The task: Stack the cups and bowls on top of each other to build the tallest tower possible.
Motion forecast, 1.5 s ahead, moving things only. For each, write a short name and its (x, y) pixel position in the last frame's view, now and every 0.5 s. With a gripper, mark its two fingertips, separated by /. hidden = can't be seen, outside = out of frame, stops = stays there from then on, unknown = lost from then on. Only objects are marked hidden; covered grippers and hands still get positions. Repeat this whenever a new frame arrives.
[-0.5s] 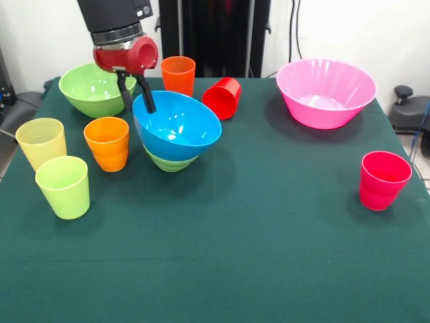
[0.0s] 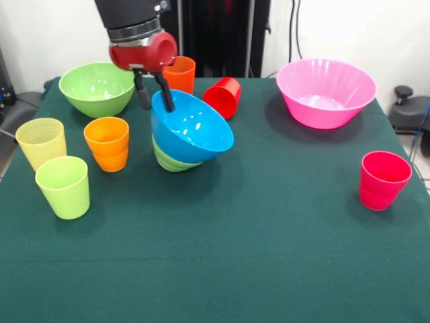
blue bowl: (190, 127) (232, 136) (220, 130) (222, 132)
small green ribbed bowl: (179, 152) (200, 151) (194, 143) (195, 145)
gripper: (171, 111)/(154, 109) (178, 106)/(161, 104) (148, 92)/(132, 88) (152, 92)/(136, 89)

